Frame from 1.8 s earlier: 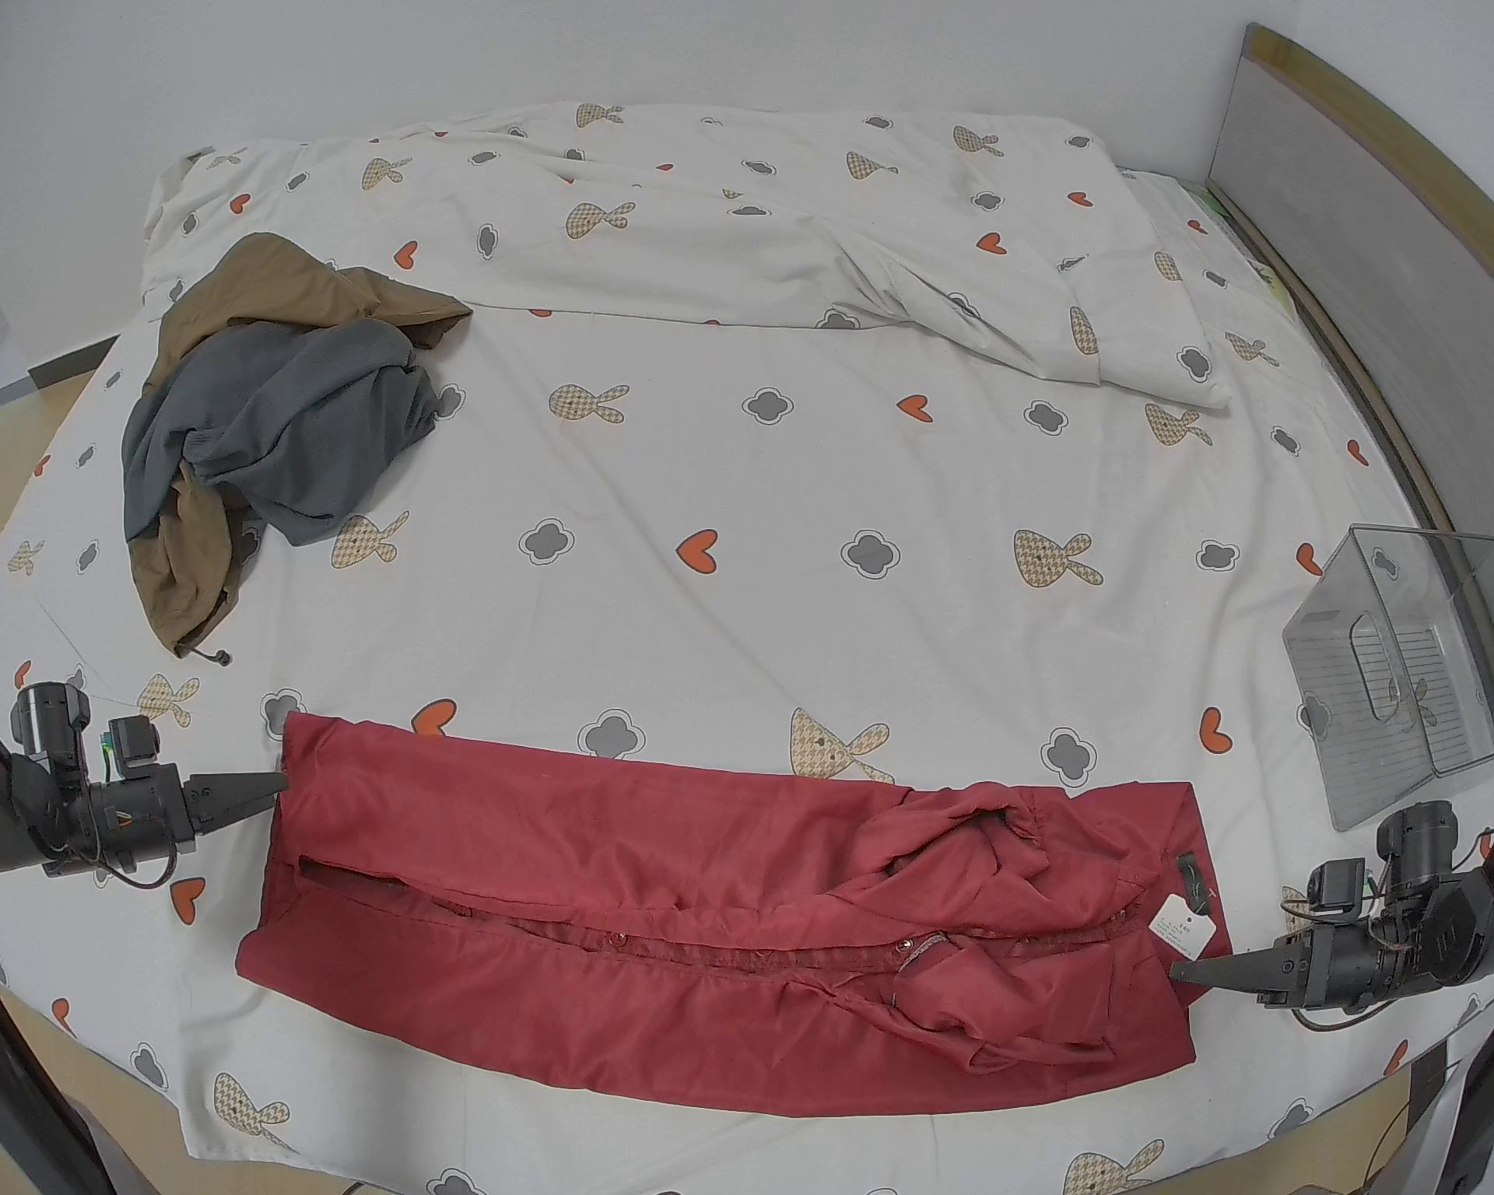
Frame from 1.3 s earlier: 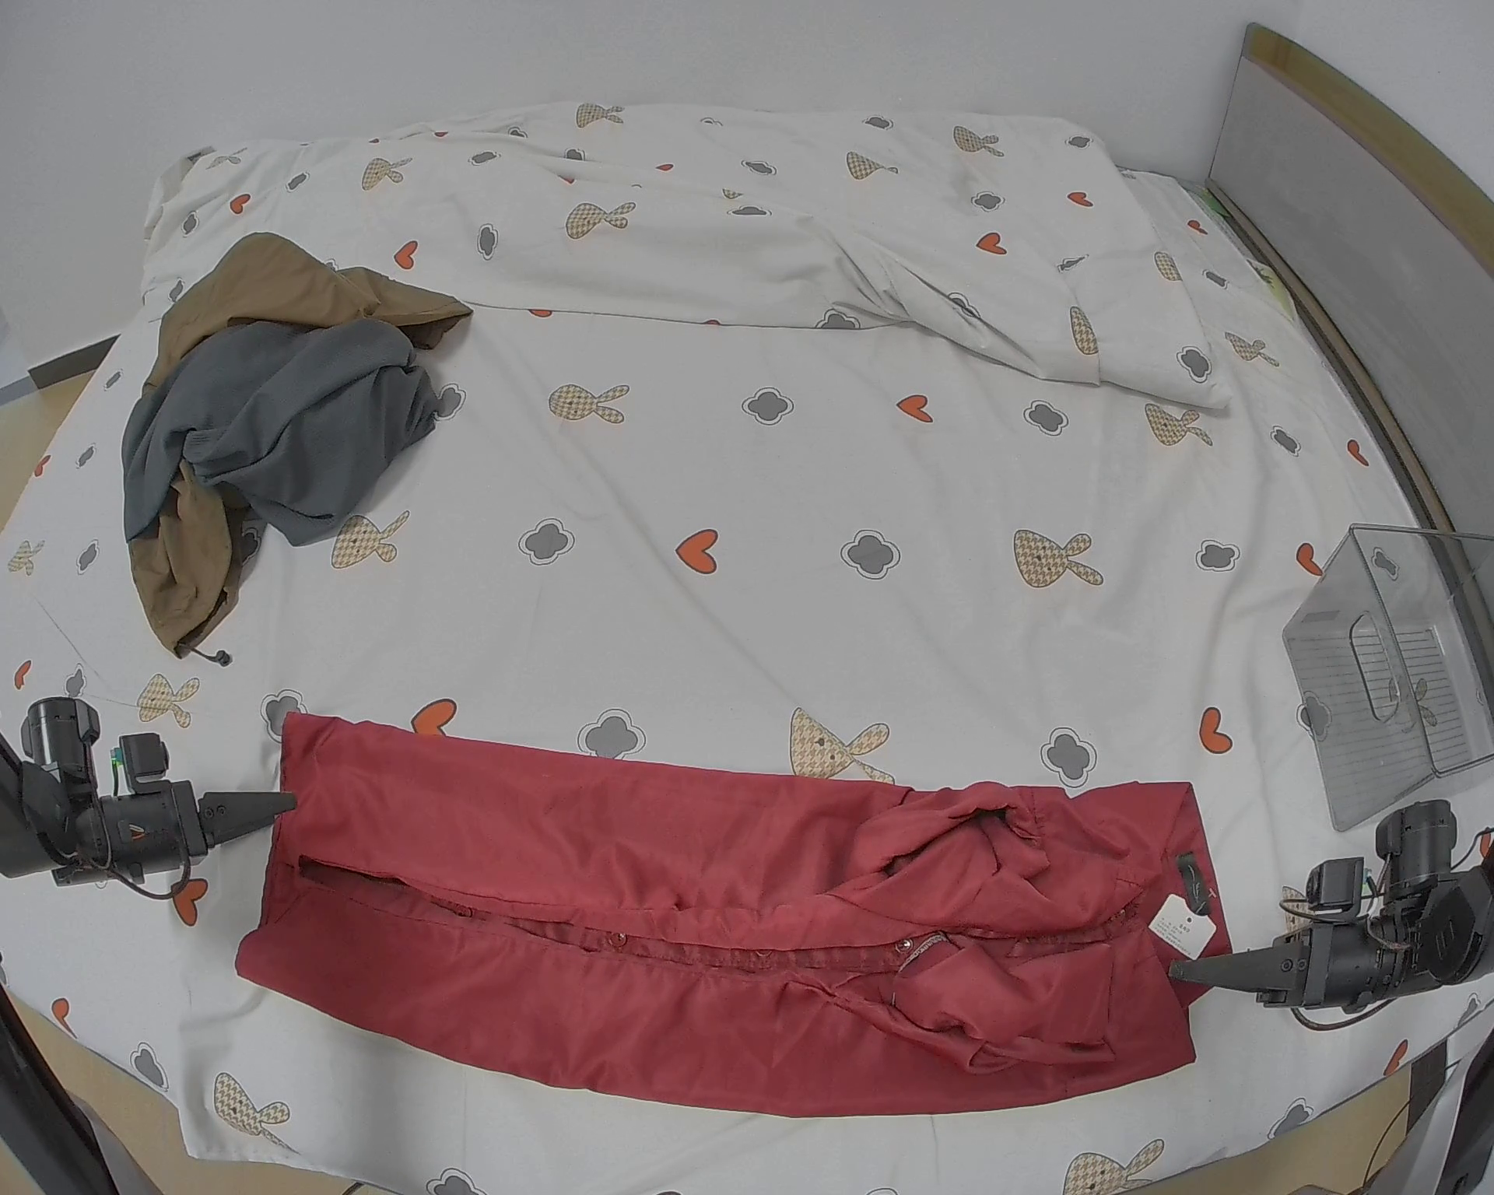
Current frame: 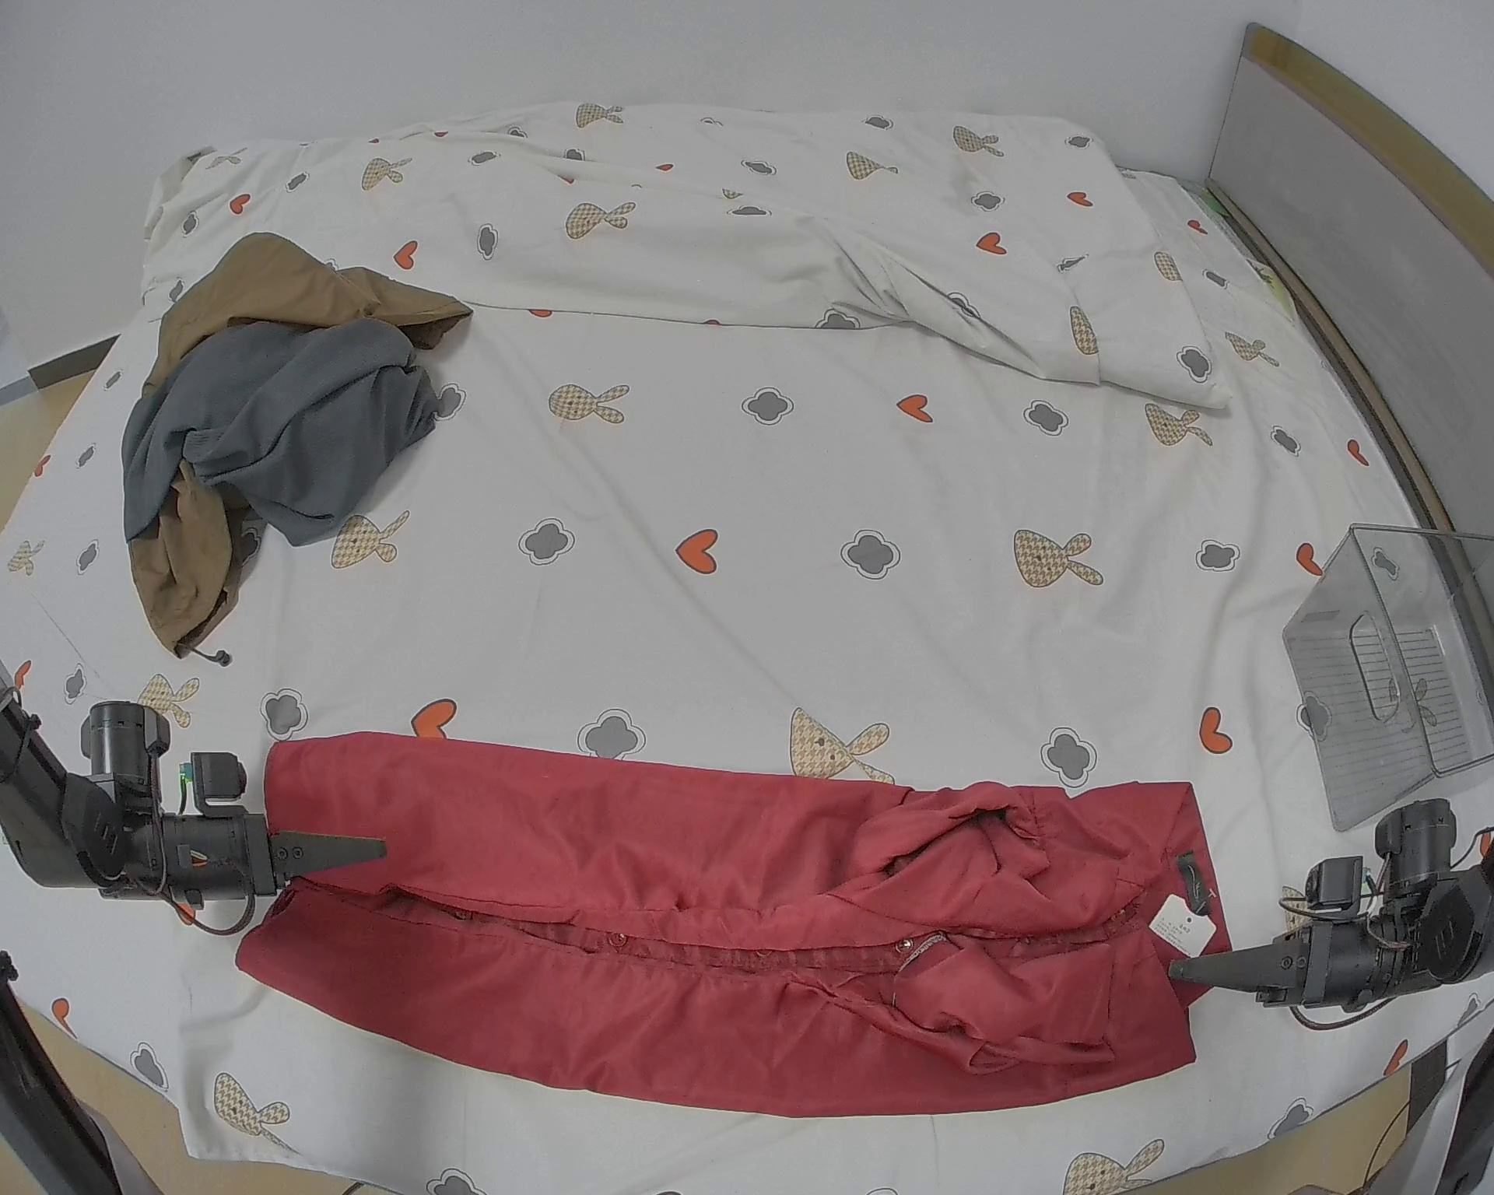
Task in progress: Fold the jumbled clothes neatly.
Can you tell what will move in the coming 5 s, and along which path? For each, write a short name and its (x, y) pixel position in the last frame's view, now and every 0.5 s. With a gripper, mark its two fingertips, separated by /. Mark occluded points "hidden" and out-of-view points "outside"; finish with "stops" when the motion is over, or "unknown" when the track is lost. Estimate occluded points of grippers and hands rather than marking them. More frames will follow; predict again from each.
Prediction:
red garment: (742, 924) (744, 926) (744, 927) (727, 921) (665, 893) (642, 889) (647, 891) (638, 879) (632, 869) (646, 870) (638, 880)
robot's left gripper: (361, 844)/(383, 841) (360, 865)/(382, 862) (361, 876)/(366, 875) (340, 857)/(341, 857) (258, 772)/(261, 772) (228, 753)/(231, 753) (333, 754)/(337, 755) (386, 697)/(392, 699) (415, 680)/(421, 683) (463, 700)/(470, 703) (458, 720)/(464, 723)
robot's right gripper: (1185, 974)/(1169, 979) (1184, 975)/(1169, 980) (1184, 974)/(1168, 980) (1184, 969)/(1168, 978) (1184, 969)/(1168, 978) (1184, 968)/(1168, 976) (1204, 945)/(1183, 959) (1331, 852)/(1266, 882) (1375, 866)/(1291, 874) stops

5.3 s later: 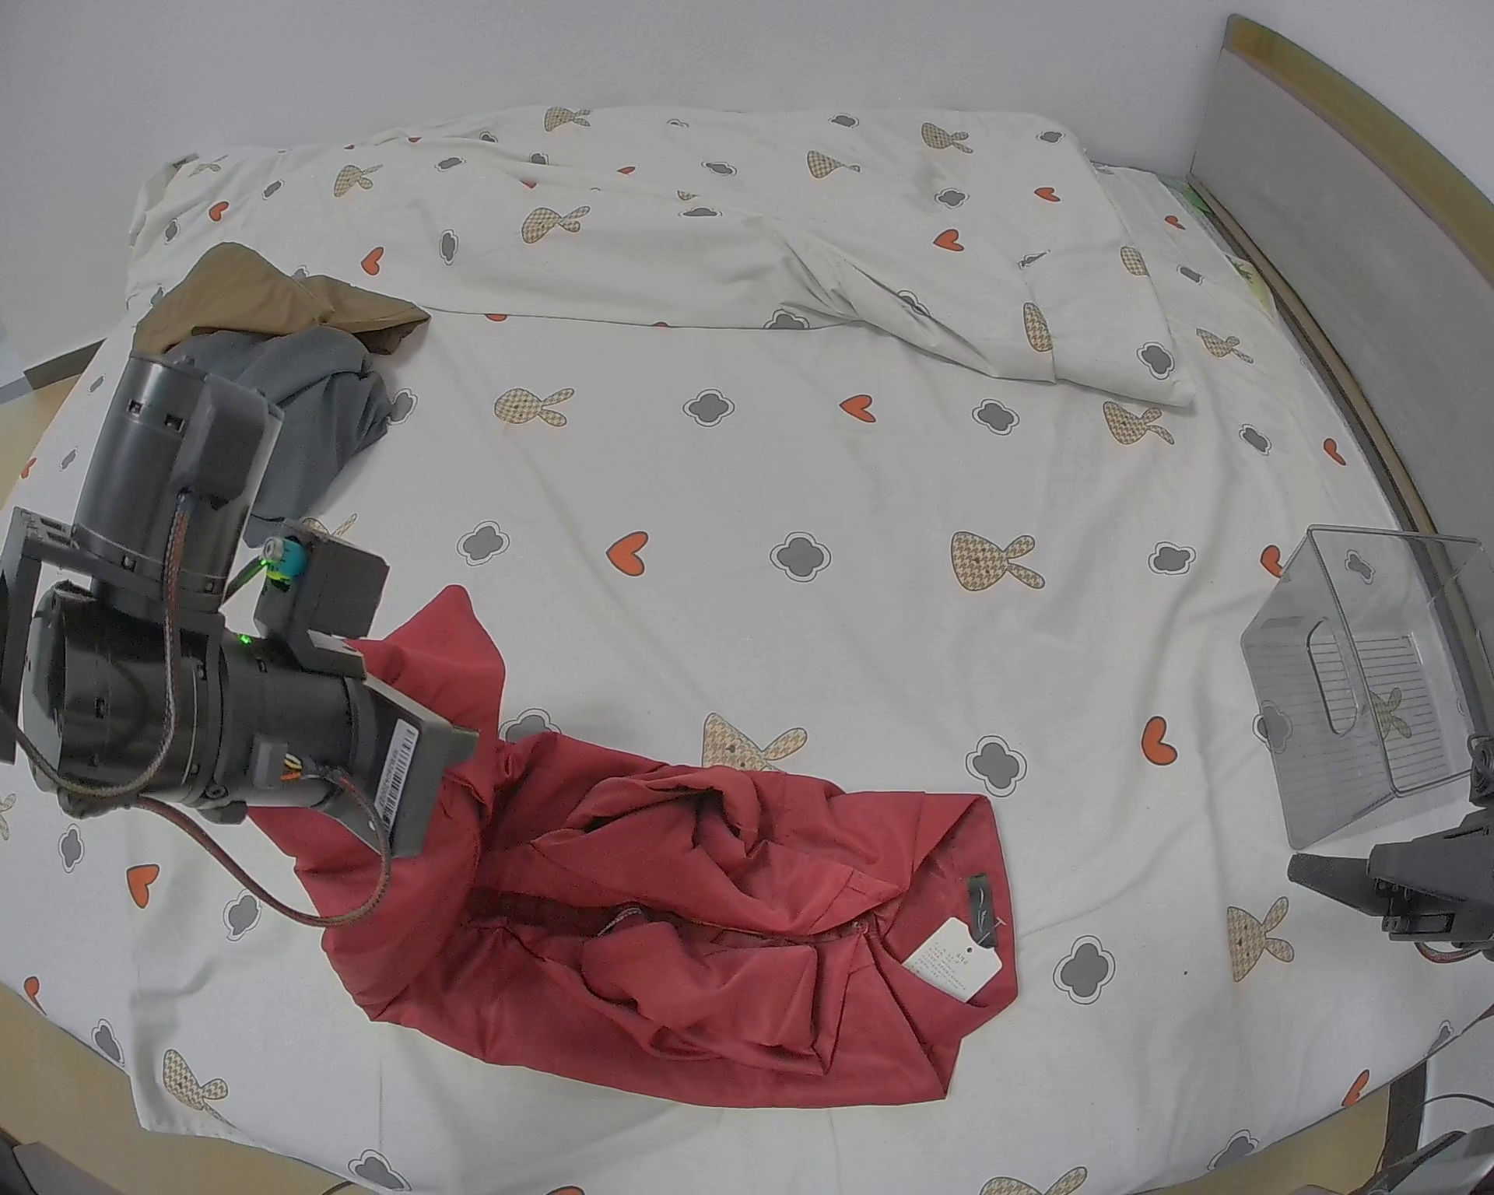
red garment: (630, 887) (661, 906) (693, 924) (724, 943) (724, 940) (724, 937) stops
robot's left gripper: (470, 728)/(477, 732) (662, 763)/(670, 767) (797, 825)/(804, 828) (817, 832)/(875, 866) (861, 814)/(1012, 905) (917, 818)/(1068, 909) (933, 801)/(1095, 885) (763, 811)/(926, 848) (411, 698)/(465, 713) (239, 610)/(318, 619) (238, 674)/(312, 686)
robot's right gripper: (1371, 867)/(1287, 877) (1371, 867)/(1287, 877) (1371, 868)/(1287, 877) (1371, 868)/(1287, 877) (1370, 873)/(1284, 881) (1371, 873)/(1285, 881) (1369, 875)/(1284, 883) (1339, 871)/(1259, 893) (1366, 698)/(1288, 762) (1172, 337)/(1182, 451) (1026, 595)/(1129, 649)

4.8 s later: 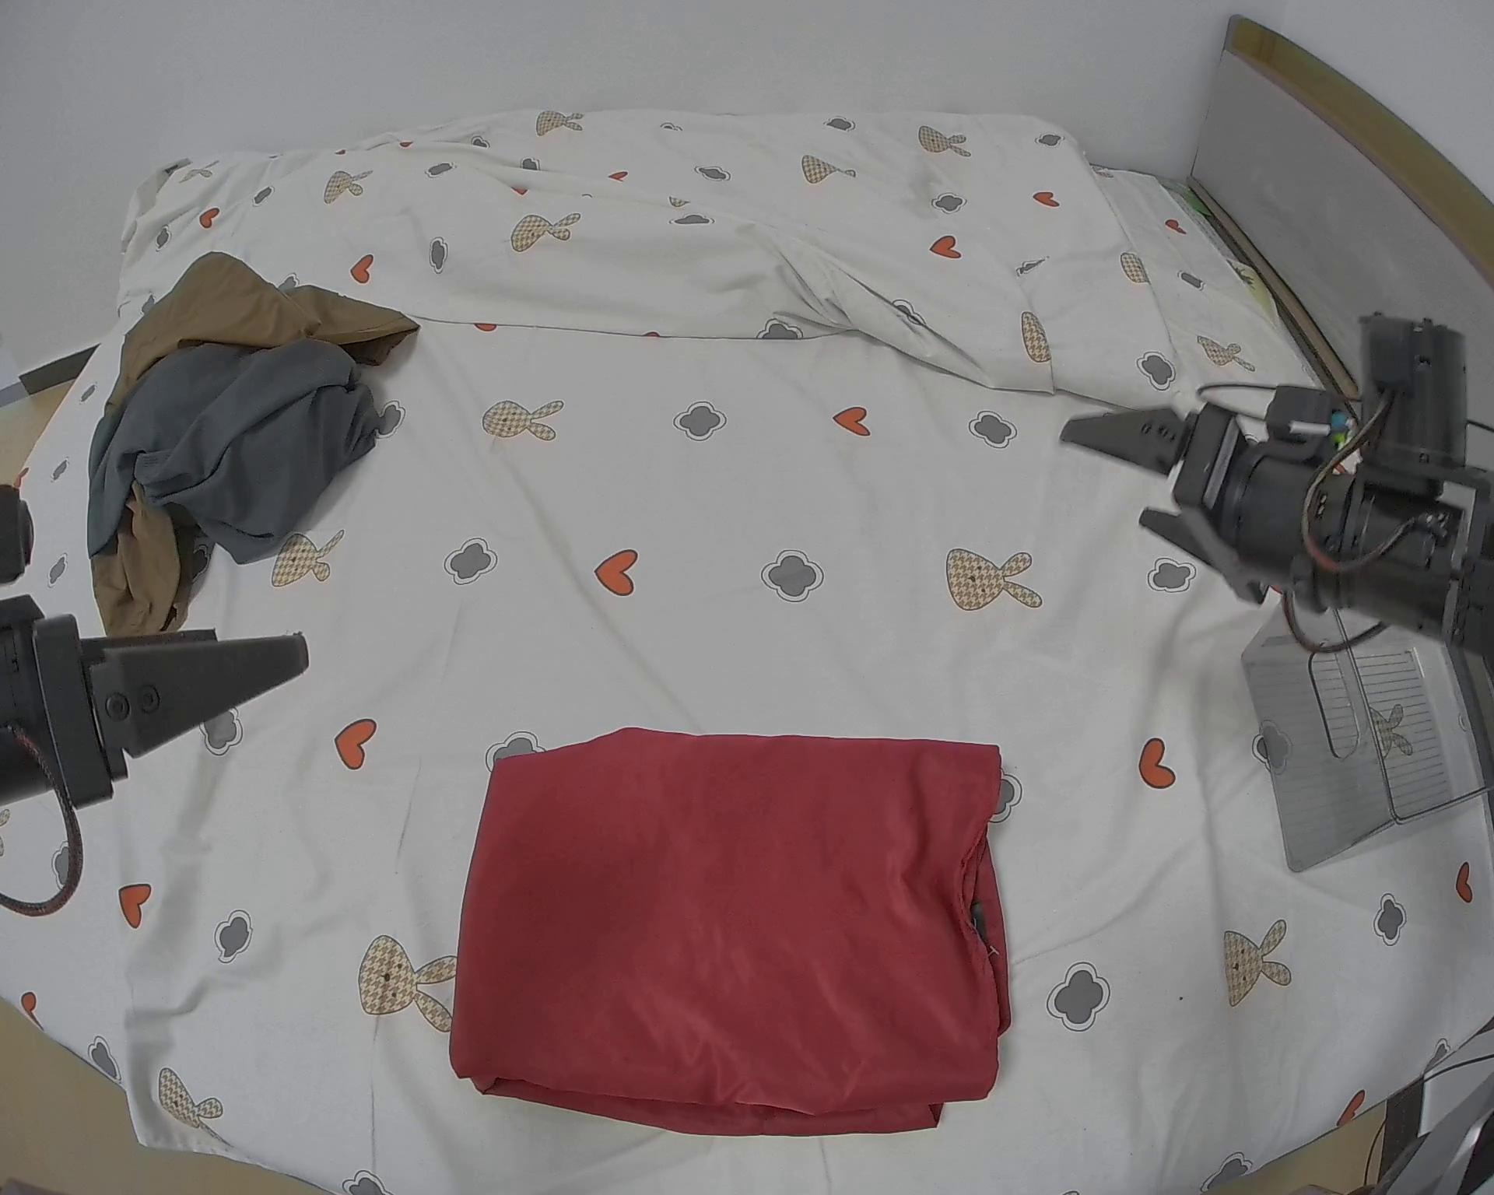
robot's left gripper: (218, 633)/(298, 639) (268, 731)/(325, 751) (290, 735)/(361, 731) (358, 803)/(415, 808) (407, 860)/(445, 873) (415, 856)/(453, 863) (424, 880)/(472, 886) (451, 868)/(503, 876) (513, 901)/(567, 917) (557, 906)/(612, 930) (587, 906)/(632, 921)
robot's right gripper: (1062, 437)/(1142, 527) (1059, 820)/(1159, 808) (1093, 993)/(1185, 959) (1101, 974)/(1182, 948) (1046, 940)/(1108, 925) (1032, 909)/(1091, 898) (989, 938)/(1050, 926) (918, 947)/(982, 935) (874, 956)/(939, 939) (827, 962)/(896, 949) (790, 989)/(861, 969)

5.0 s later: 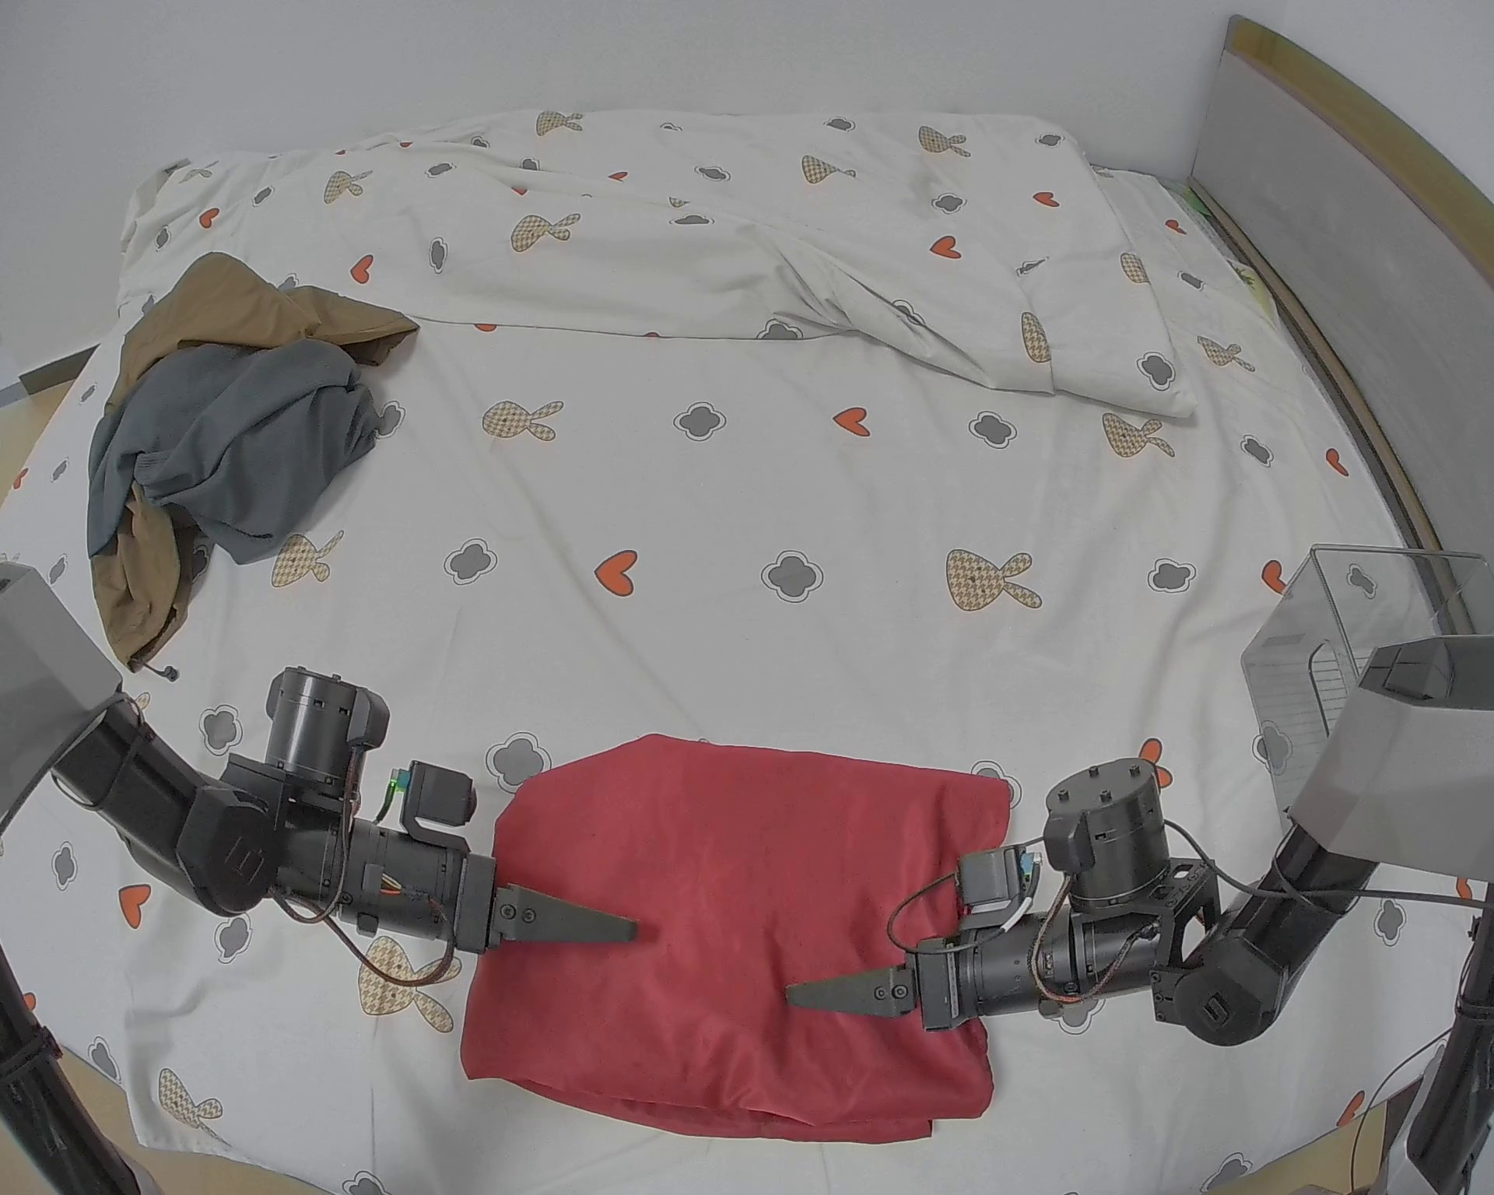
red garment: (738, 938) (740, 938) (748, 942) (753, 945) (745, 940) (740, 912) (749, 874) (749, 834) (751, 814) (757, 824) (767, 841)
robot's left gripper: (587, 906)/(632, 921) (614, 904)/(661, 919) (649, 920)/(698, 939) (675, 938)/(683, 941) (673, 931)/(681, 934) (662, 882)/(670, 884) (653, 861)/(668, 865) (642, 795)/(659, 799) (645, 810)/(661, 815) (648, 833)/(664, 839) (649, 833)/(665, 840)
robot's right gripper: (790, 989)/(861, 969) (775, 990)/(846, 970) (771, 980)/(842, 959) (786, 976)/(820, 966) (794, 980)/(802, 978) (797, 960)/(806, 956) (825, 882)/(836, 879) (824, 812)/(837, 809) (826, 826)/(840, 823) (833, 829)/(847, 826) (854, 861)/(867, 857)

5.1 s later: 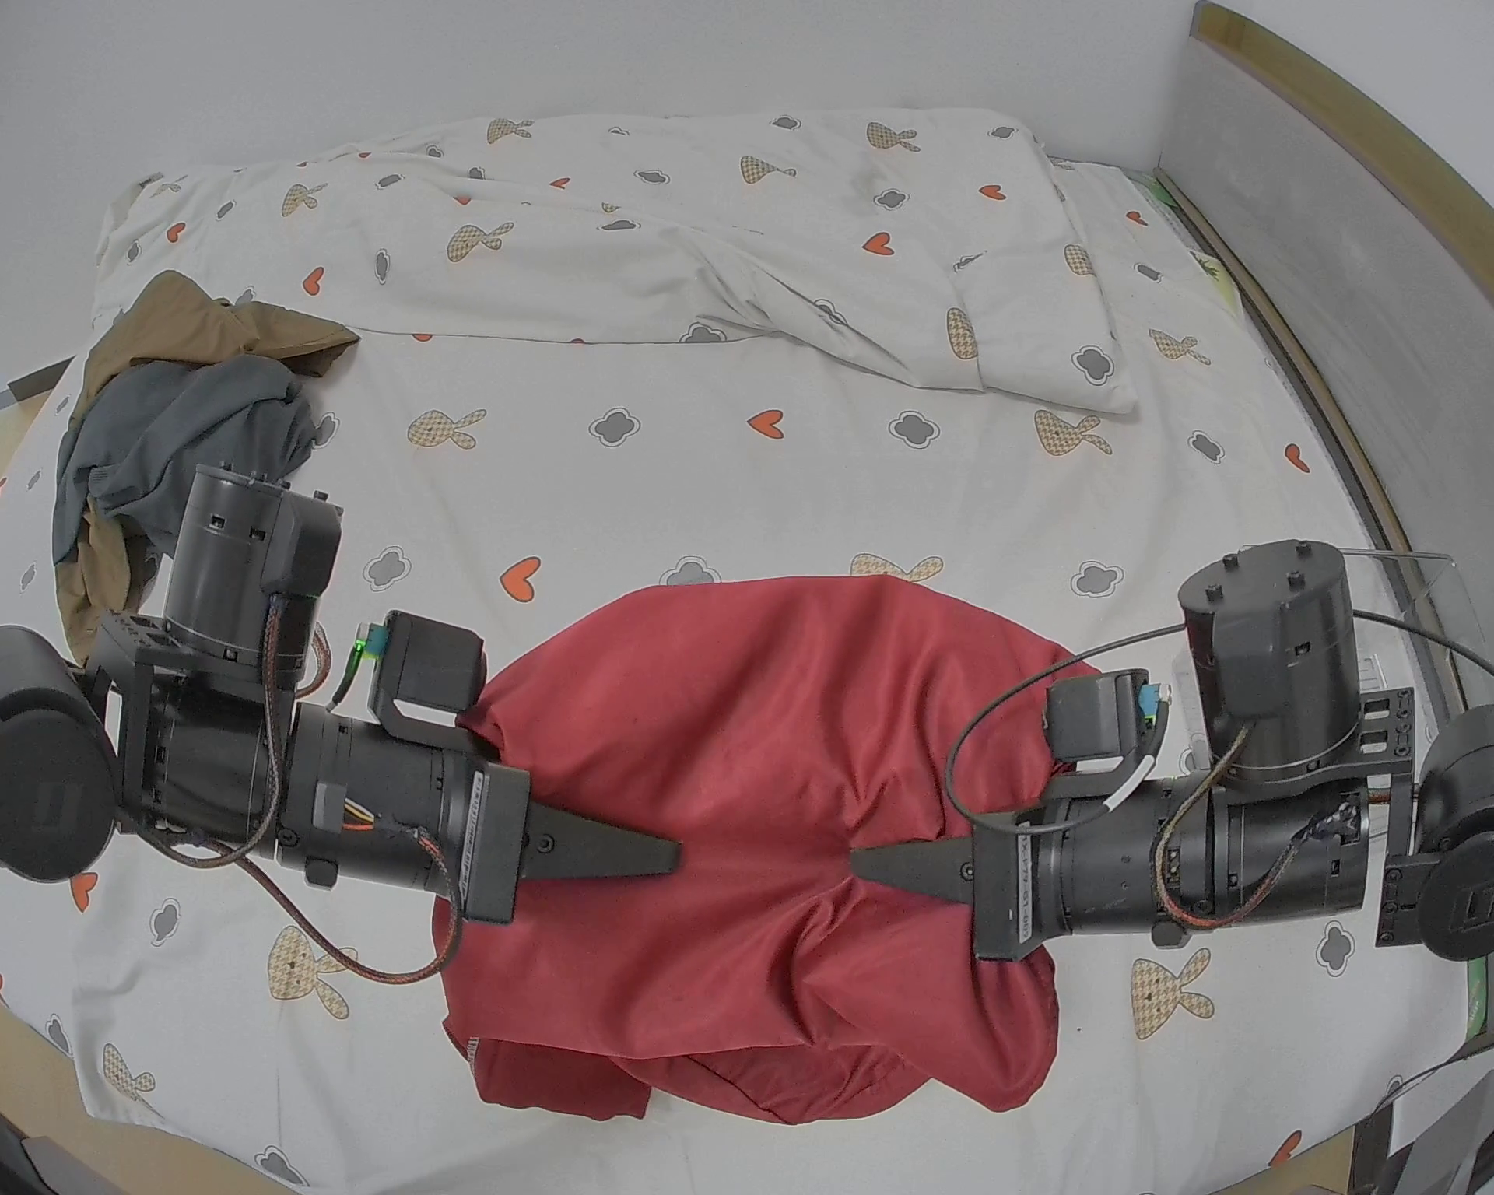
red garment: (770, 845) (775, 840) (782, 836) (892, 708) (1002, 593) (1108, 526) (1203, 487) (1272, 507) (1292, 567) (1253, 656) (1245, 670)
robot's left gripper: (656, 834)/(672, 840) (676, 827)/(693, 834) (692, 820)/(709, 828) (784, 754)/(806, 760) (926, 632)/(957, 633) (1079, 517)/(1117, 514) (1251, 422)/(1289, 417) (1349, 484)/(1385, 482) (1374, 663)/(1408, 666) (1257, 717)/(1286, 719) (1175, 761)/(1202, 762)
robot's right gripper: (863, 857)/(877, 854) (876, 845)/(889, 841) (883, 841)/(896, 838) (980, 737)/(992, 736) (1167, 522)/(1176, 527) (1310, 417)/(1316, 424) (1404, 411)/(1409, 418) (1481, 415)/(1486, 422) outside (1418, 596)/(1425, 599) (1395, 613)/(1402, 616)

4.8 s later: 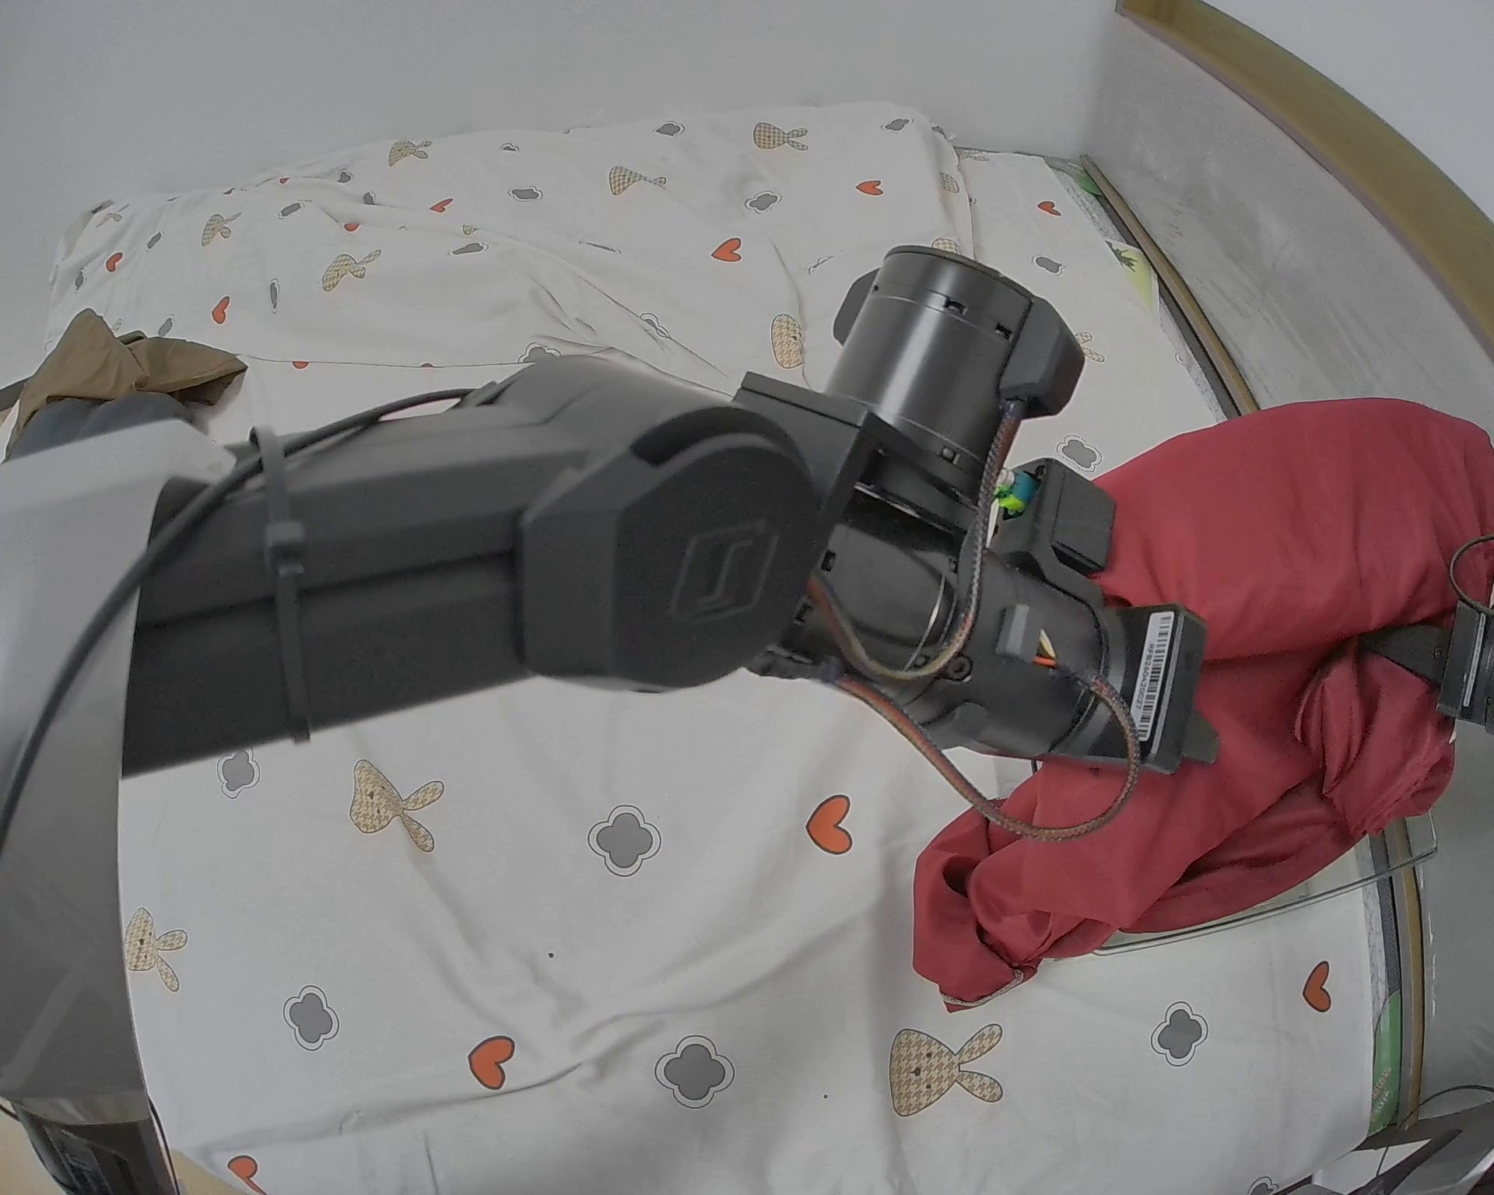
red garment: (1233, 691) (1264, 639) (1314, 594) (1338, 636) (1273, 697) (1211, 726) (1168, 750) (1158, 751) (1160, 757) (1162, 766) (1162, 770)
robot's left gripper: (1177, 731)/(1204, 732) (1194, 753)/(1224, 754) (1233, 748)/(1238, 748) (1259, 718)/(1265, 719) (1044, 831)/(1050, 832) (805, 515)/(811, 514) (650, 535)/(654, 534) (589, 549)/(593, 547) (597, 551)/(601, 549) (430, 615)/(433, 614) (216, 836)/(220, 837)
robot's right gripper: (1380, 631)/(1387, 634) (1445, 539)/(1450, 543) outside outside (1446, 605)/(1450, 609) (1312, 645)/(1320, 649) (1202, 737)/(1266, 756) (1242, 700)/(1325, 722) (1343, 738)/(1429, 734) (1354, 897)/(1429, 858) (1362, 987)/(1445, 937)

